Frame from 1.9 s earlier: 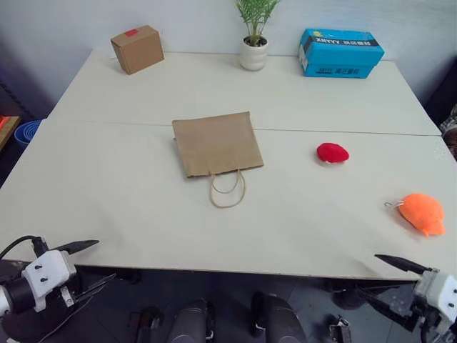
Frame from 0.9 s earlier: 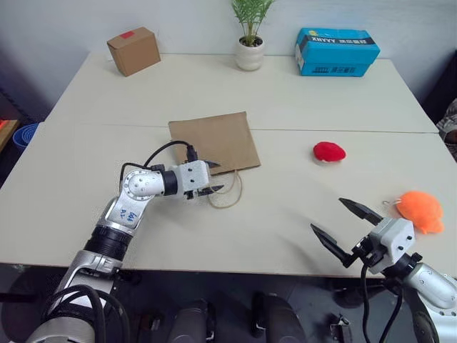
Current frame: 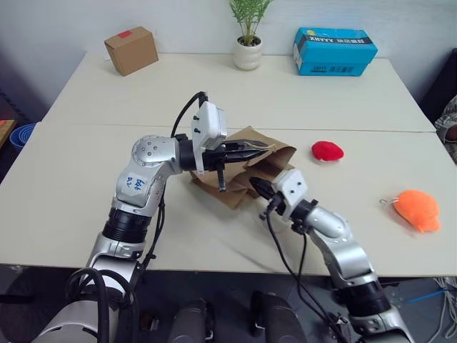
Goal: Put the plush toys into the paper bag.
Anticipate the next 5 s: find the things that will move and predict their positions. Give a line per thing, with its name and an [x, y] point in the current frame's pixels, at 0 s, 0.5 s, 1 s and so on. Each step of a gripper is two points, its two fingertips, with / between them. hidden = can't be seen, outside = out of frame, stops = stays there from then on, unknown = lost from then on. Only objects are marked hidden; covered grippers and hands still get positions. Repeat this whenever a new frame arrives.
brown paper bag: [241, 167] [236, 170] [236, 175] [247, 177] [241, 177] [240, 173] [239, 173] [236, 173] [227, 173] [223, 173] [220, 174]
orange plush toy: [417, 210] [417, 210] [417, 210] [420, 212] [412, 207] [412, 205] [338, 207] [255, 189] [237, 186] [239, 190] [241, 194]
left gripper: [269, 146]/[268, 150] [271, 115]/[270, 119] [272, 124]/[272, 127] [273, 139]/[273, 142] [264, 139]/[264, 142] [253, 134]/[253, 138] [251, 133]/[251, 137] [261, 132]/[261, 136] [261, 132]/[261, 135] [254, 129]/[254, 133] [246, 127]/[246, 131]
right gripper: [251, 178]/[249, 180] [240, 182]/[238, 185] [242, 190]/[240, 193] [331, 198]/[306, 217] outside [408, 199]/[398, 210] [342, 198]/[332, 213] [256, 182]/[250, 192] [271, 182]/[260, 192] [331, 191]/[308, 204] [390, 201]/[357, 216]

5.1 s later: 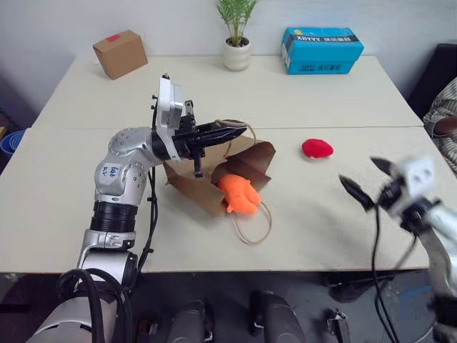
brown paper bag: [218, 174] [220, 161] [213, 160] [210, 160] [207, 159] [203, 159] [202, 157] [204, 157] [208, 158] [208, 158] [212, 157]
orange plush toy: [239, 194] [238, 187] [223, 186] [227, 183] [232, 180] [232, 179] [227, 178] [224, 179] [222, 182] [216, 182] [210, 181]
red plush toy: [317, 149] [324, 151] [313, 159] [281, 156] [249, 153] [219, 152] [210, 151] [211, 151] [217, 151] stops
left gripper: [246, 124]/[246, 128] [227, 96]/[228, 100] [221, 91]/[222, 96] [220, 88]/[221, 93] [218, 85]/[219, 90] [215, 81]/[216, 85] [213, 81]/[214, 86] [213, 82]/[214, 86] [212, 82]/[214, 86] [214, 84]/[216, 88] [216, 87]/[217, 91]
right gripper: [370, 158]/[338, 175] [321, 144]/[308, 156] [307, 152]/[299, 162] [276, 150]/[268, 160] [245, 149]/[237, 159] [225, 148]/[213, 165] [256, 184]/[243, 196] [263, 185]/[253, 193] [266, 173]/[265, 175] [241, 199]/[239, 202] [231, 203]/[230, 206]

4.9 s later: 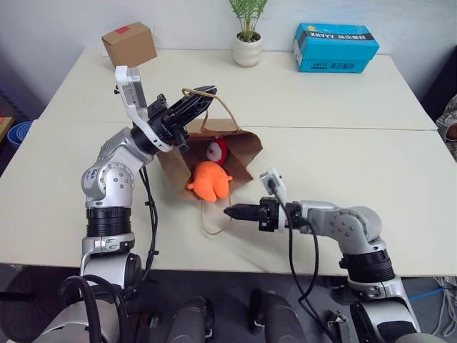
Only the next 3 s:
brown paper bag: [209, 158] [222, 153] [231, 149] [230, 146] [237, 151] [245, 162] [254, 172]
left gripper: [216, 86]/[217, 90] [217, 91]/[218, 94] [216, 94]/[217, 98] [181, 98]/[193, 122] [181, 121]/[193, 140] [205, 138]/[213, 150] [228, 155]/[232, 160]
right gripper: [225, 209]/[224, 212] [256, 179]/[255, 182] [283, 148]/[281, 150] [307, 126]/[301, 135] [328, 140]/[314, 161] [338, 162]/[320, 192] [347, 185]/[327, 223]

